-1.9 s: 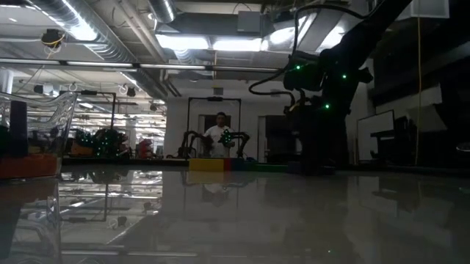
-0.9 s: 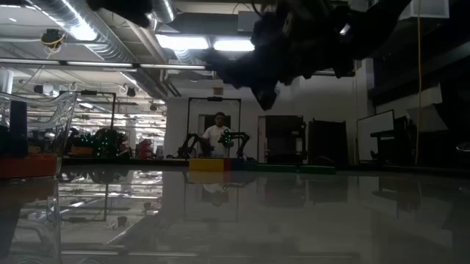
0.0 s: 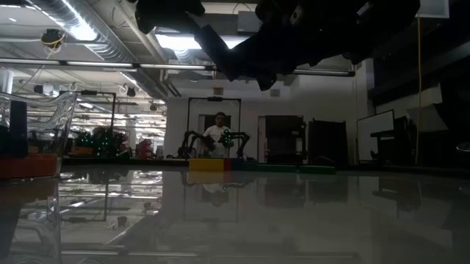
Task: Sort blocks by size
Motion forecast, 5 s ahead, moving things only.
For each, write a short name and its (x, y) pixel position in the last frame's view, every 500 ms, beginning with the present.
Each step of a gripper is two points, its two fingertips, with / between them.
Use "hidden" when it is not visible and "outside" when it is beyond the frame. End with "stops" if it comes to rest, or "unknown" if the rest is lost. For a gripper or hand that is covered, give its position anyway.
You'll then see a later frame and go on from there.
dark purple block: (213, 45) (210, 40) (210, 41) (134, 43) hidden hidden hidden hidden hidden hidden hidden
long green block: (317, 169) (317, 169) (317, 169) (317, 169) (317, 169) (317, 169) (317, 169) (317, 169) (317, 169) (317, 169) (270, 142)
robot's left gripper: (199, 30)/(202, 14) (208, 50)/(210, 40) (214, 41)/(214, 38) (93, 30)/(89, 24) outside outside outside outside outside outside (29, 51)/(4, 8)
robot's right gripper: (218, 61)/(217, 66) (215, 53)/(215, 58) (215, 57)/(214, 63) (223, 85)/(227, 97) (265, 149)/(276, 154) (288, 159)/(298, 161) (291, 150)/(300, 150) (302, 154)/(308, 153) (305, 168)/(310, 164) (306, 177)/(309, 176) (267, 154)/(269, 158)

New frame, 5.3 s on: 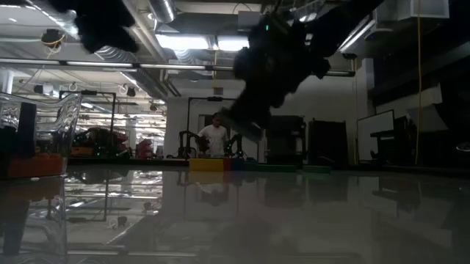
long green block: (241, 125) (227, 93) (229, 84) (230, 79) (227, 77) (214, 65) hidden hidden hidden hidden hidden
long green block: (276, 168) (276, 168) (276, 168) (276, 168) (276, 168) (276, 168) (276, 168) (276, 168) (277, 168) (258, 147) (234, 118)
robot's left gripper: (133, 47)/(129, 25) (199, 51)/(189, 56) (219, 55)/(204, 64) (219, 63)/(208, 69) (213, 68)/(209, 71) (160, 28)/(156, 25) outside outside outside (89, 57)/(84, 52) (138, 87)/(134, 87)
robot's right gripper: (228, 119)/(228, 126) (210, 76)/(207, 88) (209, 69)/(207, 83) (207, 57)/(204, 73) (204, 59)/(202, 76) (196, 54)/(196, 82) (252, 135)/(258, 137) (273, 160)/(278, 159) (274, 174)/(277, 173) (256, 145)/(256, 153) (221, 108)/(217, 122)

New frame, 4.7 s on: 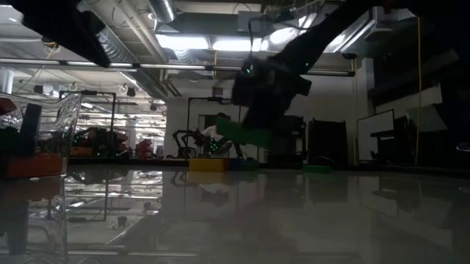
long green block: (244, 133) (228, 108) (211, 84) (198, 64) (197, 62) (197, 61) (197, 61) (187, 56) (172, 52) (16, 19) (17, 70)
robot's left gripper: (108, 64)/(103, 61) (153, 90)/(150, 89) (170, 55)/(163, 53) (163, 41)/(153, 38) (169, 44)/(159, 41) (173, 55)/(163, 54) (173, 55)/(163, 55) (173, 57)/(165, 57) (158, 48)/(153, 47) outside outside
robot's right gripper: (242, 128)/(241, 139) (216, 97)/(210, 114) (202, 71)/(194, 91) (200, 52)/(191, 74) (194, 42)/(186, 65) (192, 43)/(185, 67) (191, 43)/(187, 68) (179, 36)/(177, 62) (165, 32)/(163, 70) (185, 84)/(187, 103) (241, 152)/(251, 154)

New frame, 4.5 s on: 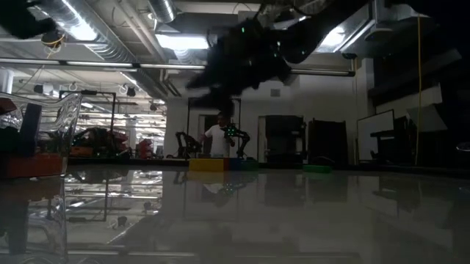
long green block: (16, 19) (17, 70) (18, 122) (18, 142) stops
small green block: (250, 166) (250, 166) (250, 166) (251, 164) (258, 112) (356, 36) hidden hidden hidden hidden hidden
dark blue block: (29, 130) (33, 135) (36, 140) stops
red block: (6, 106) (7, 112) (9, 117) stops
robot's left gripper: outside outside outside (33, 57)/(13, 32) (124, 52)/(121, 43) (170, 84)/(167, 82) (197, 106)/(195, 104) (208, 105)/(208, 104) (204, 131)/(207, 133) (197, 145)/(198, 150) (200, 155)/(200, 159)
robot's right gripper: (185, 84)/(187, 103) (241, 152)/(251, 154) (242, 165)/(252, 165) (246, 170)/(252, 170) (257, 120)/(261, 125) (345, 29)/(343, 44) outside outside stops

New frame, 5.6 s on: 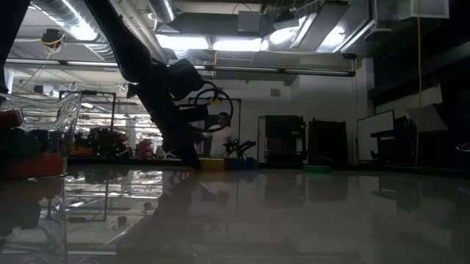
yellow block: (206, 165) (184, 116) (64, 56) (9, 41) hidden (3, 111) hidden hidden hidden hidden hidden
green block: (316, 169) (316, 169) (316, 169) (316, 169) (316, 169) (316, 169) (316, 169) (282, 156) (239, 141) (192, 76) (179, 44)
robot's left gripper: (198, 166)/(198, 168) (183, 136)/(183, 135) (61, 55)/(58, 50) outside outside outside outside outside (17, 48)/outside (148, 27)/(128, 19) (173, 34)/(152, 29)
robot's right gripper: outside outside (315, 54)/(313, 47) (288, 126)/(294, 120) (309, 159)/(321, 156) (308, 168)/(320, 165) (308, 174)/(321, 172) (305, 177)/(311, 176) (245, 152)/(251, 160) (181, 65)/(182, 87) (168, 15)/(166, 46)

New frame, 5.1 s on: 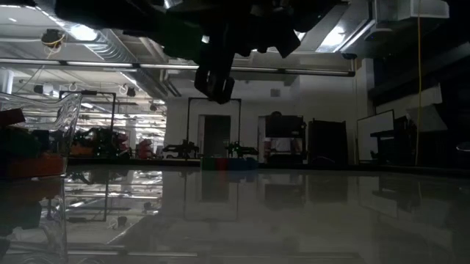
green block: (178, 40) (178, 39) (126, 19) hidden hidden hidden (43, 138) stops
robot's left gripper: (175, 34)/(153, 29) (171, 33)/(167, 31) (131, 19)/(125, 15) (7, 19)/outside outside outside outside outside (2, 83)/outside stops
robot's right gripper: (168, 15)/(166, 45) (165, 6)/(162, 38) (155, 15)/(155, 44) (159, 57)/(162, 76) (180, 96)/(185, 106) (233, 139)/(239, 140) (249, 148)/(257, 151) (248, 153)/(256, 155) (247, 153)/(255, 155) (246, 152)/(255, 154) (242, 154)/(261, 158)

